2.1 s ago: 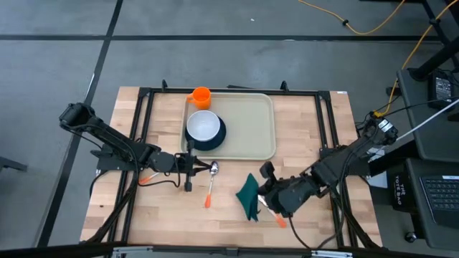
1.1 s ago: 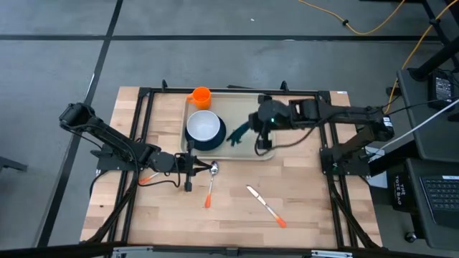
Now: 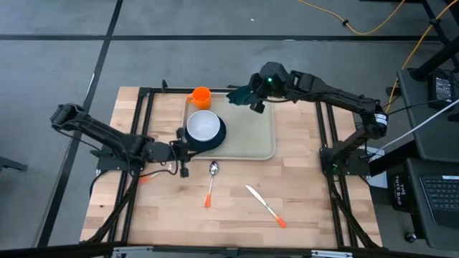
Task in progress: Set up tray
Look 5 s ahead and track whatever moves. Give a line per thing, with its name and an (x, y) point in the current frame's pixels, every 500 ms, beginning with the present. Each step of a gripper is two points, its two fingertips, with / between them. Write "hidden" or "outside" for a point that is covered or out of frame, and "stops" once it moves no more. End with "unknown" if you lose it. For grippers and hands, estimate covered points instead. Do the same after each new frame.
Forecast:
dark green napkin: (241, 95) (241, 88) (243, 98) (245, 109) (246, 114) (247, 118) (248, 120) stops
robot's right gripper: (250, 88)/(250, 87) (251, 82)/(251, 82) (249, 90)/(250, 90) (252, 105)/(252, 105) (253, 116)/(253, 116) (254, 129)/(254, 129) (257, 135)/(258, 135) (256, 139)/(256, 138) (258, 139)/(258, 138) (258, 140)/(259, 136) (258, 140)/(259, 132)

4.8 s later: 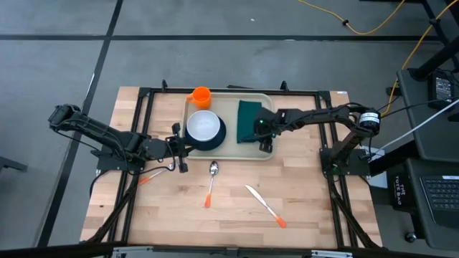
robot's left gripper: (202, 144)/(202, 145) (202, 144)/(202, 145) (202, 145)/(202, 145) (202, 145)/(202, 145) (202, 145)/(202, 145) (202, 145)/(202, 145) (201, 147)/(201, 147) (191, 156)/(191, 156) (176, 164)/(176, 164) (171, 172)/(171, 172) (171, 171)/(171, 171)
robot's right gripper: (258, 141)/(259, 134) (255, 136)/(256, 128) (255, 133)/(255, 133) (256, 142)/(256, 142) (252, 138)/(252, 138) (261, 124)/(261, 124) (263, 140)/(263, 140) (267, 139)/(267, 139) (267, 138)/(267, 138) (267, 136)/(267, 136) (268, 134)/(268, 134)

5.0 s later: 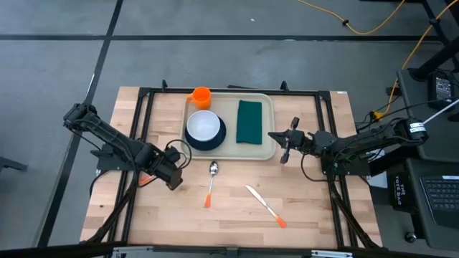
robot's left gripper: (171, 171)/(171, 171) (171, 170)/(171, 170) (172, 169)/(172, 169) (169, 167)/(172, 172) (169, 164)/(173, 172) (175, 156)/(175, 164) (181, 153)/(178, 159) (179, 154)/(176, 159) (178, 158)/(175, 163) stops

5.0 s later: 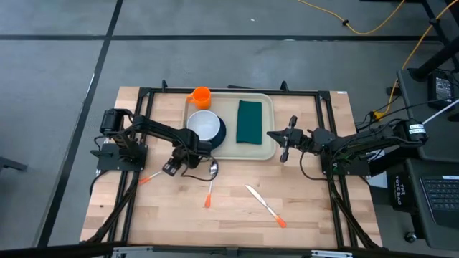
fork with orange handle: (156, 174) (154, 178) (161, 177) (175, 173) (192, 161) (208, 149) (224, 137) (230, 129) (229, 125) stops
robot's left gripper: (178, 161)/(175, 165) (176, 163)/(176, 164) (180, 165)/(180, 165) (187, 156)/(187, 157) (189, 140)/(189, 140) (199, 127)/(199, 127) (212, 124)/(212, 124) (209, 117)/(210, 117) (209, 115)/(209, 115) stops
robot's right gripper: (267, 133)/(267, 132) (267, 133)/(267, 132) (267, 133)/(267, 132) (267, 133)/(267, 132) (267, 133)/(267, 132) (267, 132)/(267, 131) (264, 137)/(264, 137) (252, 134)/(252, 133) (235, 139)/(236, 136) (227, 131)/(230, 125) (225, 124)/(228, 118)

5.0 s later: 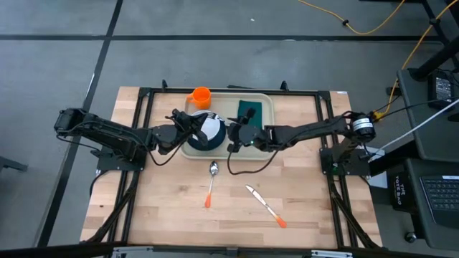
fork with orange handle: (228, 124) (228, 123) (227, 123) (227, 123) (228, 123) (228, 123) (229, 124) (229, 120) (229, 115) (229, 109) (233, 110)
robot's left gripper: (207, 113)/(207, 114) (208, 114)/(208, 114) (208, 114)/(208, 114) (208, 114)/(208, 114) (210, 116)/(210, 116) (210, 116)/(212, 119) (210, 117)/(212, 120) (203, 126)/(205, 129) (197, 139)/(197, 139) (198, 145)/(198, 146) (199, 152)/(199, 152)
robot's right gripper: (225, 124)/(228, 118) (226, 121)/(228, 116) (226, 120)/(227, 118) (227, 119)/(227, 118) (227, 119)/(228, 119) (228, 120)/(228, 120) (226, 123)/(227, 123) (227, 123)/(227, 123) (228, 109)/(228, 109) (225, 108)/(225, 108) (229, 110)/(229, 110)

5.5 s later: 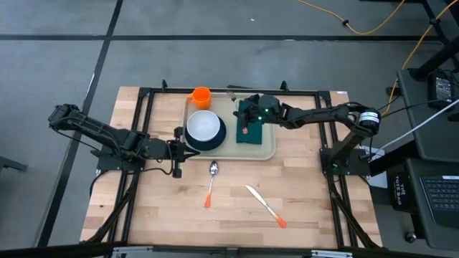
fork with orange handle: (238, 112) (242, 118) (245, 118) (243, 118) (242, 118) (242, 118) (242, 119) (242, 120) (241, 120) (239, 121) (237, 121)
robot's right gripper: (233, 113)/(233, 113) (235, 114)/(235, 114) (240, 117)/(240, 117) (239, 120)/(239, 120) (237, 116)/(237, 116) (238, 117)/(238, 117) stops

